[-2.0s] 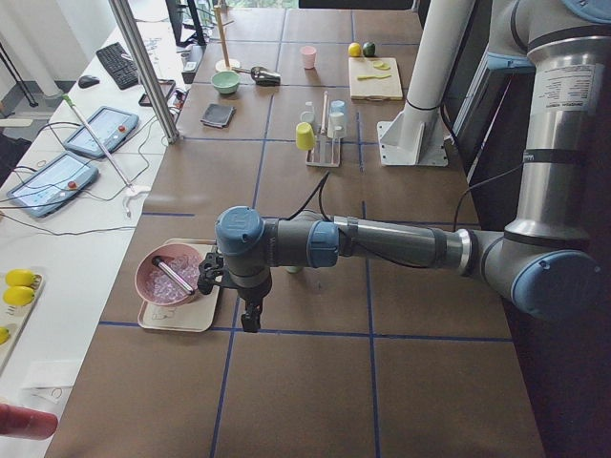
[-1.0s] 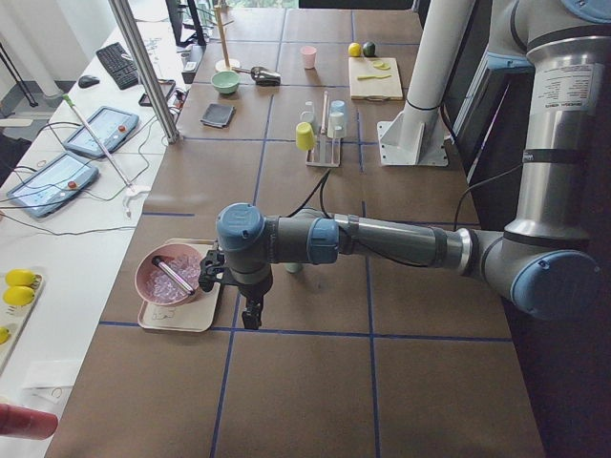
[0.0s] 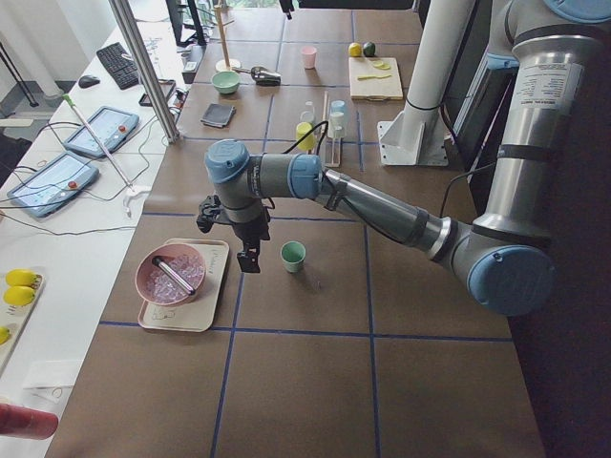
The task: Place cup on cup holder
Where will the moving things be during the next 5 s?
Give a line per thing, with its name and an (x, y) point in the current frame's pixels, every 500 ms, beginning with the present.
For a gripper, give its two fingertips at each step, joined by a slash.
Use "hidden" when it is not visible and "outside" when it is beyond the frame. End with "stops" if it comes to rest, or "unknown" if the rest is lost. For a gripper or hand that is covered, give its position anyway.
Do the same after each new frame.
pink cup: (308, 57) (308, 57) (308, 57) (308, 57) (308, 57) (308, 57) (308, 57) (308, 57) (306, 54) (302, 49) (299, 44)
robot's left gripper: (257, 272)/(266, 242) (264, 249)/(275, 224) (275, 245)/(285, 221) (281, 251)/(289, 227) (277, 259)/(284, 235) (276, 261)/(284, 239) (286, 266)/(293, 244) (291, 273)/(297, 251) (297, 275)/(303, 253) (300, 276)/(306, 253) (303, 274)/(307, 254)
robot's right gripper: (291, 20)/(293, 12) (277, 26)/(281, 18) (283, 40)/(286, 31) (295, 52)/(295, 43) (298, 54)/(299, 45) (299, 57)/(300, 49) (305, 62)/(306, 54) (310, 65)/(310, 56) (310, 66)/(311, 58) (310, 66)/(311, 59) (302, 57)/(303, 50)

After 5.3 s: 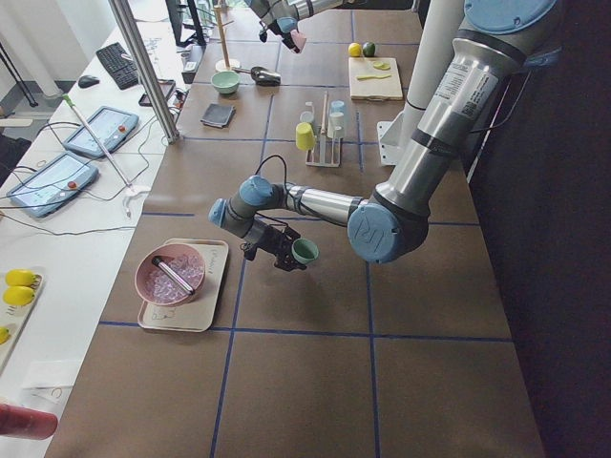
green cup: (303, 253) (292, 237) (281, 222) (271, 199) (266, 172) (272, 150) (279, 128) (308, 112) (337, 96) (341, 97) (338, 102)
pink cup: (297, 42) (289, 39) (282, 35) (274, 33) (267, 34) (260, 36) (253, 38) (256, 47) (258, 55) (265, 65) (273, 75)
robot's left gripper: (307, 268)/(310, 252) (304, 252)/(306, 235) (281, 238)/(287, 221) (267, 211)/(277, 196) (254, 179)/(267, 167) (253, 151)/(271, 143) (269, 123)/(287, 119) (297, 94)/(315, 91) (329, 89)/(346, 84) (341, 101)/(358, 96) (330, 102)/(346, 99)
robot's right gripper: (299, 53)/(299, 47) (294, 47)/(292, 41) (282, 43)/(279, 39) (275, 43)/(270, 40) (266, 43)/(261, 40) (260, 43)/(253, 40) (258, 47)/(247, 45) (258, 49)/(244, 47) (260, 60)/(246, 57) (268, 57)/(254, 58) (278, 72)/(264, 73)

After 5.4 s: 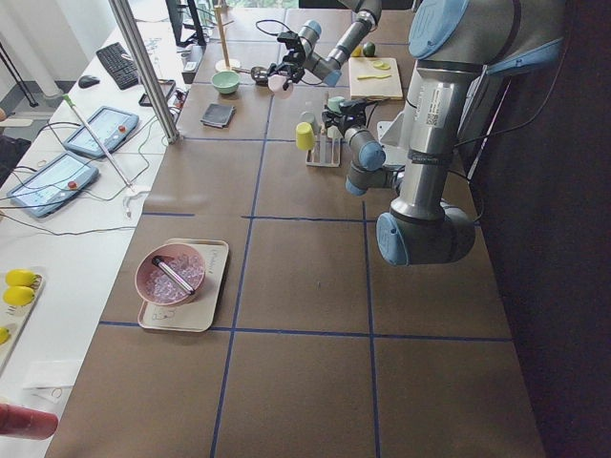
green cup: (336, 107) (335, 112) (335, 120) (336, 133) (336, 138) stops
pink cup: (279, 83) (292, 94) (303, 100) (309, 98) (315, 99) (316, 105) stops
robot's left gripper: (326, 107)/(343, 103) (326, 113)/(341, 110) (325, 116)/(341, 112) (322, 116)/(343, 111) (321, 113)/(343, 108) (309, 100)/(332, 94) (291, 99)/(313, 92) (266, 113)/(286, 103) (243, 140)/(263, 129) (238, 175)/(255, 160) (240, 211)/(256, 193)
robot's right gripper: (282, 89)/(268, 87) (298, 102)/(283, 100) (309, 106)/(294, 105) (315, 101)/(300, 100) (321, 104)/(306, 103) (326, 103)/(305, 102) (315, 94)/(294, 93) (296, 81)/(276, 79) (274, 71)/(256, 68) (261, 73)/(248, 69) (259, 74)/(250, 67)

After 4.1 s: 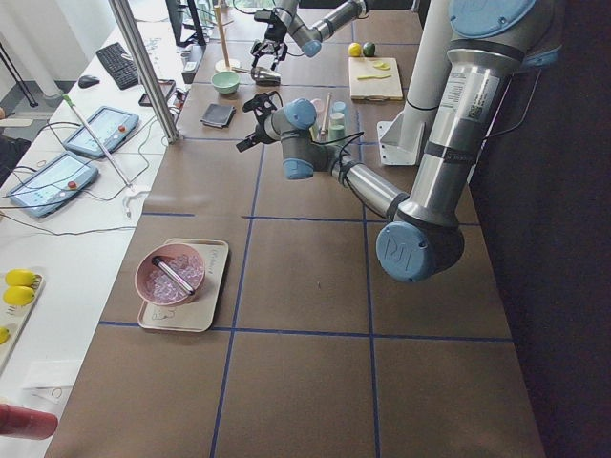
robot's left gripper: (240, 149)/(259, 137) (237, 182)/(254, 166) (242, 224)/(259, 206) (253, 279)/(265, 252) (257, 313)/(260, 280) (267, 326)/(266, 290) (277, 336)/(278, 300) (278, 339)/(280, 303) stops
robot's right gripper: (270, 71)/(253, 68) (260, 73)/(247, 68) (260, 74)/(251, 67) (268, 68)/(260, 61) (271, 52)/(265, 45) (275, 34)/(273, 27) (284, 25)/(285, 18) (295, 16)/(295, 9) (304, 7)/outside (307, 4)/outside (308, 4)/outside

